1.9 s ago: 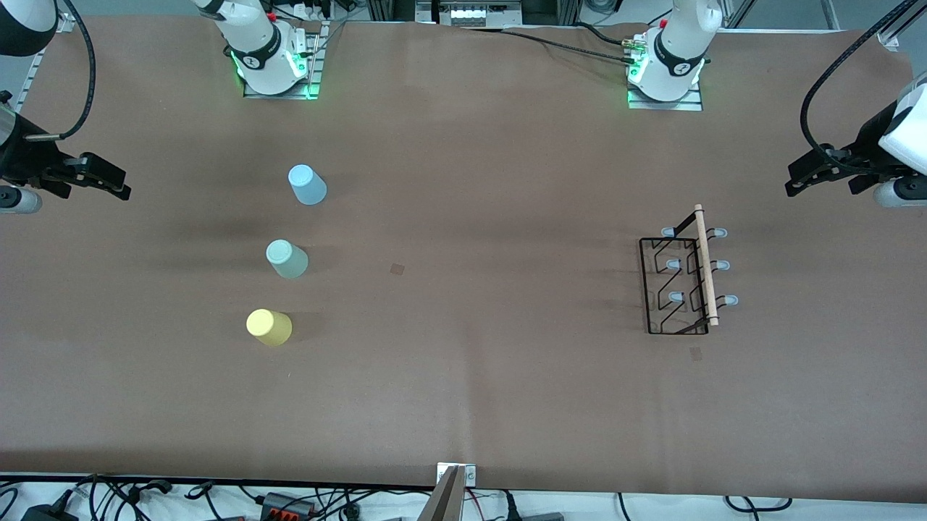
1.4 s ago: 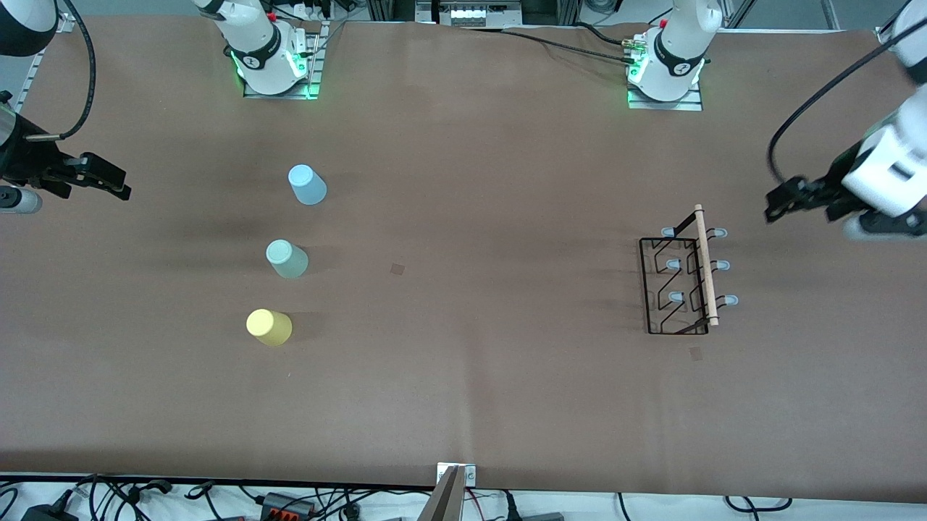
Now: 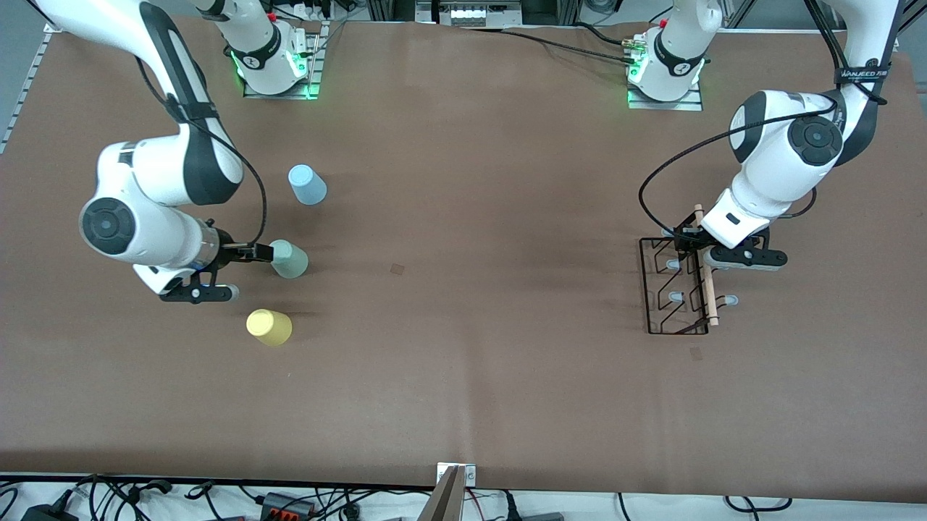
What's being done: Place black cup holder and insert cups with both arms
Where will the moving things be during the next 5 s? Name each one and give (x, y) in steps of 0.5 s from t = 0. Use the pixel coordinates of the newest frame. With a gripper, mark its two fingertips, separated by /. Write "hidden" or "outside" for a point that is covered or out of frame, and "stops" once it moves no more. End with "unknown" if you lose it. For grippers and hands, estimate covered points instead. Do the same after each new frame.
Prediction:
black wire cup holder with wooden handle: (684, 275) (679, 275) (669, 280) (566, 287) (462, 272) (450, 264) (458, 265) stops
pale green cup: (287, 259) (287, 259) (287, 259) (287, 259) (281, 263) (247, 258) (248, 257) (266, 253) (359, 230) (415, 220) (431, 219)
robot's left gripper: (681, 257)/(711, 259) (695, 260)/(702, 260) (677, 261)/(685, 261) (574, 259)/(582, 261) (451, 243)/(459, 245) (441, 239)/(448, 240) (454, 247)/(476, 248) (572, 257)/(628, 251) (712, 243)/(776, 237) (792, 217)/(856, 223) (767, 191)/(831, 197)
robot's right gripper: (225, 257)/(267, 258) (250, 251)/(288, 255) (259, 253)/(296, 257) (262, 251)/(298, 256) (265, 254)/(291, 257) (222, 248)/(251, 252) (222, 249)/(251, 253) (244, 246)/(274, 247) (344, 215)/(375, 215) (398, 205)/(428, 205) (408, 205)/(437, 206)

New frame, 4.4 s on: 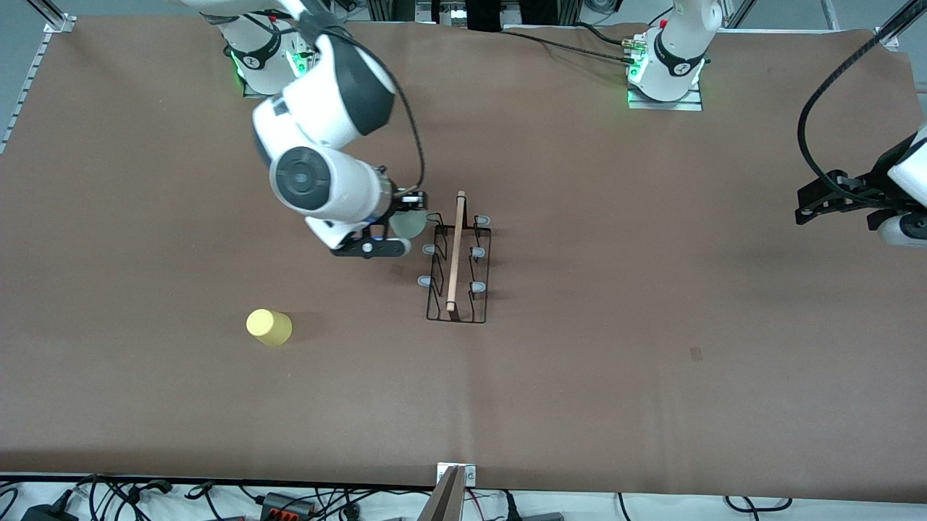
pale green cup: (408, 220) (430, 219) (432, 222) stops
yellow cup: (269, 327) (269, 327) (269, 327) (269, 327) (269, 327) (269, 327) (269, 327) (269, 327) (268, 323) (296, 313) (348, 301)
robot's left gripper: (799, 218)/(866, 223) (765, 196)/(829, 202) (772, 192)/(833, 199) (766, 193)/(826, 201) (766, 196)/(826, 204) (788, 203)/(848, 209) stops
robot's right gripper: (385, 206)/(416, 206) (408, 203)/(437, 204) (410, 208)/(439, 209) (409, 212)/(446, 214) (326, 258)/(367, 272) (237, 321)/(278, 329) (244, 326)/(284, 330) (241, 328)/(281, 331) (241, 327)/(269, 329) (256, 329)/(285, 327) (354, 303)/(385, 303)

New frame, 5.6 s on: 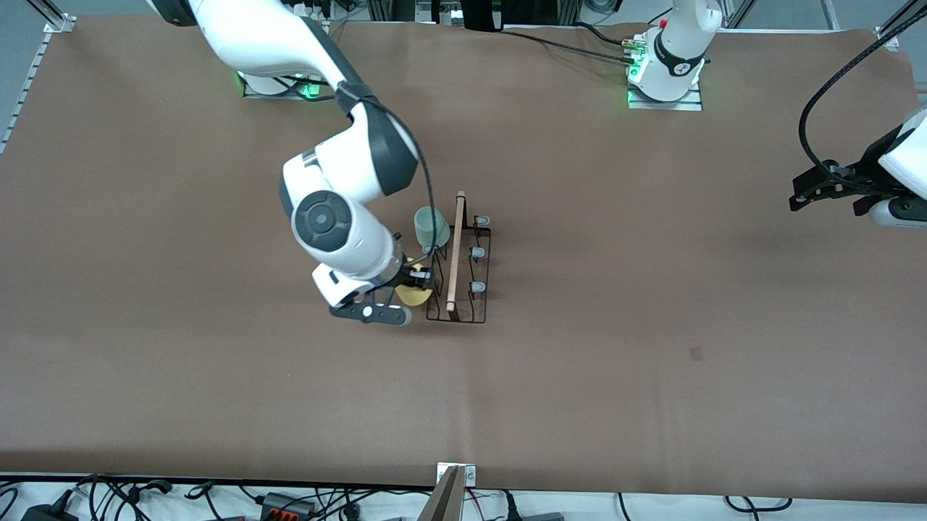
robot's right gripper: (390, 283)/(420, 287) (401, 282)/(432, 286) (401, 288)/(442, 294) (336, 295)/(382, 303) (235, 300)/(287, 304) (144, 291)/(197, 298) (72, 250)/(127, 251) (67, 232)/(122, 233) (80, 205)/(133, 206) (75, 197)/(129, 198) (76, 197)/(130, 197)

